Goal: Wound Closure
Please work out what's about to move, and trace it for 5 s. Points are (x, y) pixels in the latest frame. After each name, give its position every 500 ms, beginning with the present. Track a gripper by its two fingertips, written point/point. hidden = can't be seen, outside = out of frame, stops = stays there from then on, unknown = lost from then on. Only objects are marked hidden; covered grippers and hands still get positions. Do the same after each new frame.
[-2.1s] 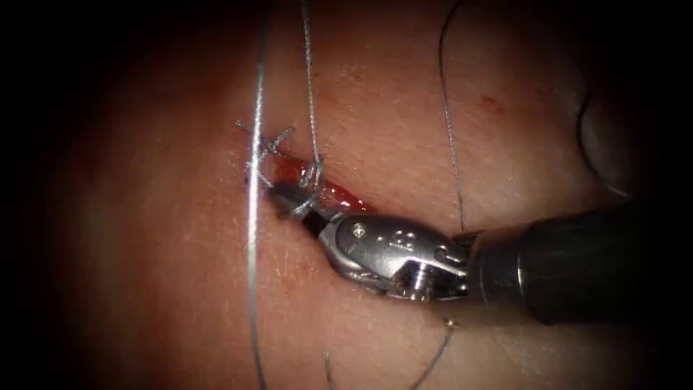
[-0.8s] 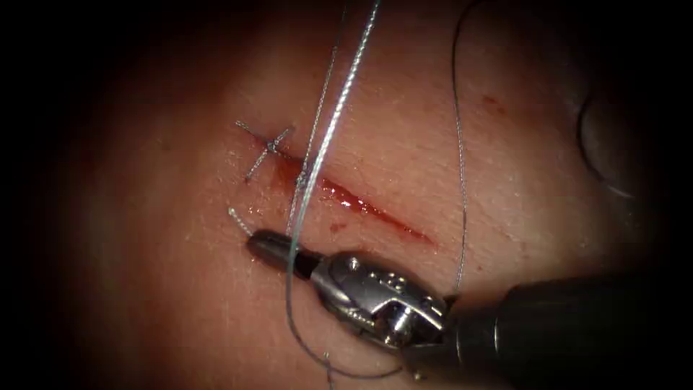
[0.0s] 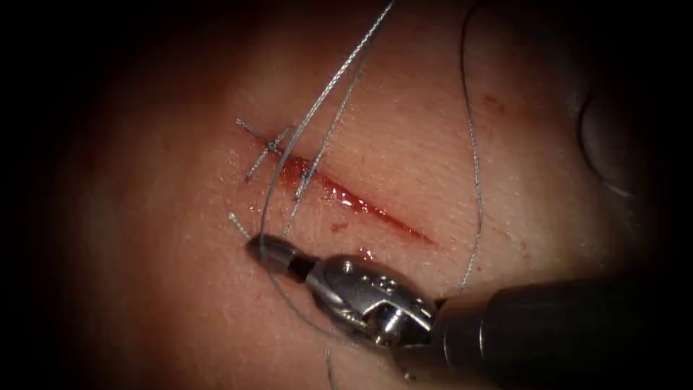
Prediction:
long grey suture thread: (355, 184) (360, 184) (362, 186) (369, 187) (362, 189) (349, 194) (362, 197) (390, 199) (441, 199) (466, 199) (496, 238)
short grey suture tail: (260, 244) (258, 243) (238, 258) (258, 256) (253, 265) (266, 275) (266, 275) (266, 275) (269, 276) (277, 280) (277, 280)
right gripper: (247, 246)/(251, 238) (241, 244)/(246, 236) (219, 261)/(223, 253) (242, 260)/(246, 252) (249, 267)/(261, 247) (303, 257)/(342, 198) (267, 169)/(307, 116) (231, 149)/(272, 100) (242, 139)/(273, 101) (257, 122)/(262, 114) (311, 176)/(347, 127)

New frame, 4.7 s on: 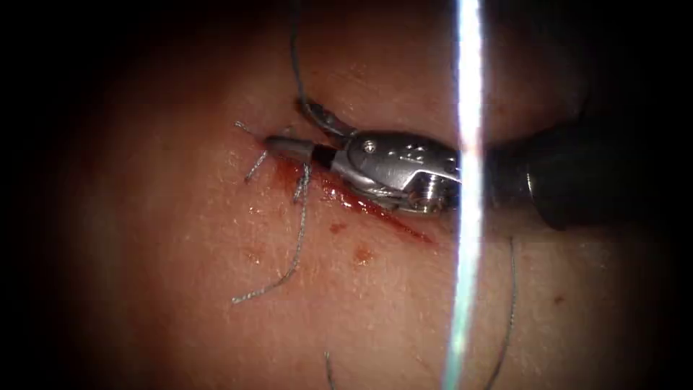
long grey suture thread: (460, 206) (520, 260) (463, 255) (406, 282) (406, 282) (406, 282) (435, 255) (463, 227) (463, 227) (461, 227) (457, 227)
short grey suture tail: (277, 280) (277, 280) (277, 280) (277, 280) (277, 280) (277, 280) (277, 280) (277, 280) (277, 280) (276, 271) (272, 242)
left gripper: outside outside outside (243, 165)/(214, 329) (245, 206)/(232, 334) (142, 180)/(117, 295) (169, 195)/(147, 277) (234, 234)/(225, 301) (239, 261)/(242, 336) (250, 268)/(257, 308) (240, 242)/(241, 252)
right gripper: (265, 142)/(300, 102) (341, 199)/(379, 143) (332, 223)/(367, 164) (338, 226)/(374, 168) (345, 232)/(380, 172) (294, 274)/(324, 203) (297, 289)/(325, 216) (323, 290)/(350, 218) (321, 297)/(345, 225) (312, 299)/(333, 226) (298, 285)/(311, 211)

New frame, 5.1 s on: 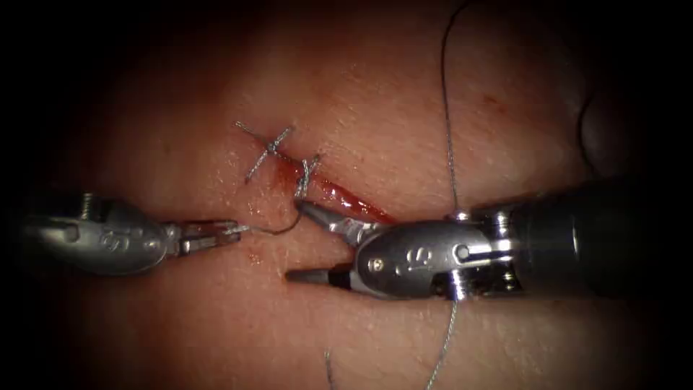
short grey suture tail: (271, 230) (269, 219) (265, 214) (258, 198) (126, 208) (119, 213) (112, 218) hidden hidden hidden (110, 219)
left gripper: (238, 225)/(239, 235) (236, 216)/(237, 227) (234, 210)/(235, 222) (223, 214)/(224, 226) (96, 226)/(95, 237) (84, 226)/(83, 237) (72, 225)/(72, 236) (239, 188)/(241, 278) (419, 167)/(413, 314) (473, 172)/(429, 300) (487, 159)/(413, 263)
right gripper: (286, 276)/(297, 203) (250, 240)/(258, 172) (234, 222)/(241, 158) (220, 194)/(222, 184) (330, 275)/(346, 204) (379, 266)/(401, 191) (429, 256)/(455, 179) (521, 240)/(558, 169) (587, 231)/(631, 164) (574, 240)/(615, 166) (544, 250)/(580, 173)

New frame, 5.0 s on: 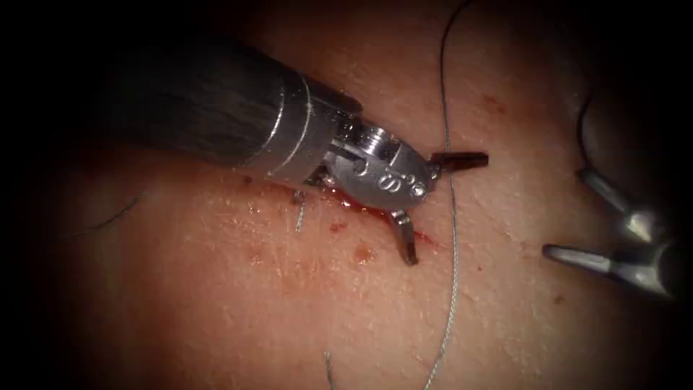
curved suture needle: (594, 152) (594, 152) (592, 145) (457, 181) (323, 217) (321, 219) stops
long grey suture thread: (456, 227) (457, 202) (330, 179) (230, 211) (130, 244) (149, 251) (168, 258) stops
left gripper: (487, 159)/(413, 263) (475, 207)/(469, 217) (336, 195)/(329, 206) outside outside outside outside (145, 160)/(139, 173) (378, 127)/(405, 283) (368, 171)/(396, 283) (357, 216)/(386, 284)
right gripper: (544, 250)/(580, 173) (538, 256)/(574, 177) (535, 259)/(572, 180) (532, 260)/(568, 181) (528, 261)/(565, 182) (527, 263)/(564, 184) (526, 264)/(563, 185) (511, 269)/(546, 191) (510, 271)/(546, 193) (505, 274)/(541, 196) (501, 277)/(537, 198)

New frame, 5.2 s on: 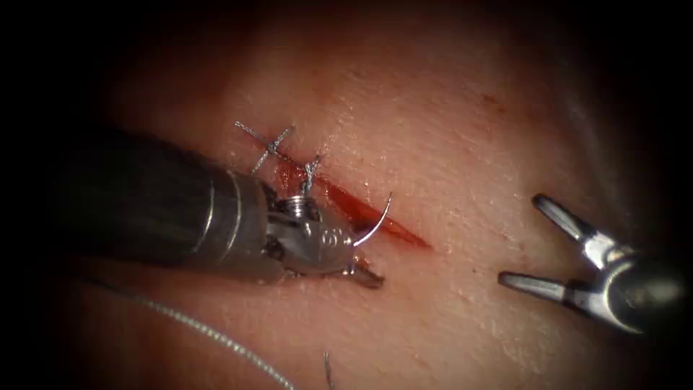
curved suture needle: (318, 224) (311, 215) (305, 231) (308, 232) (319, 221) (326, 229) (333, 236) (340, 244) (362, 215) (380, 185) (384, 150)
long grey suture thread: (171, 262) (175, 234) (173, 225) (199, 215) (222, 206) (224, 202) (226, 199) (227, 195) (215, 183) (204, 173) (196, 172)
left gripper: (353, 234)/(382, 284) (348, 238)/(345, 256) (347, 266)/(343, 287) (345, 275)/(337, 297) (356, 270)/(348, 290) (361, 278)/(352, 298) (366, 287)/(356, 306) (371, 296)/(361, 314) (362, 275)/(323, 338) (351, 252)/(297, 348) (337, 227)/(319, 315)
right gripper: (499, 278)/(535, 199) (499, 279)/(533, 200) (485, 270)/(516, 190) (427, 223)/(437, 148) (351, 192)/(351, 138) (334, 199)/(333, 149) (318, 206)/(315, 161) (301, 213)/(298, 173) (329, 169)/(328, 141) (354, 125)/(358, 107) (366, 93)/(373, 71)

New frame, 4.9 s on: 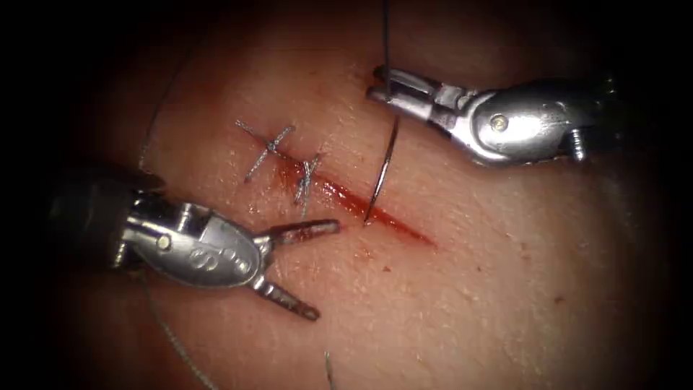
curved suture needle: (386, 154) (380, 136) (374, 132) (360, 129) (350, 138) (344, 148) (336, 161) (329, 172) (339, 166) (349, 159) (360, 156)
long grey suture thread: (195, 173) (200, 168) (200, 168) (196, 171) (191, 178) (187, 189) (183, 200) (186, 203) (197, 192) (202, 185) (205, 177)
left gripper: (338, 225)/(317, 316) (336, 234)/(324, 308) (335, 229)/(326, 301) (334, 236)/(324, 300) (331, 242)/(322, 299) (330, 244)/(322, 300) (329, 245)/(323, 299) (333, 235)/(329, 289) (336, 229)/(333, 282) (333, 232)/(328, 281) (330, 231)/(325, 281)
right gripper: (368, 93)/(376, 71) (358, 91)/(364, 69) (350, 89)/(355, 69) (339, 87)/(343, 69) (330, 100)/(334, 82) (323, 111)/(327, 94) (314, 124)/(317, 108) (306, 135)/(309, 120) (319, 130)/(324, 114) (334, 123)/(341, 107) (351, 116)/(359, 100)

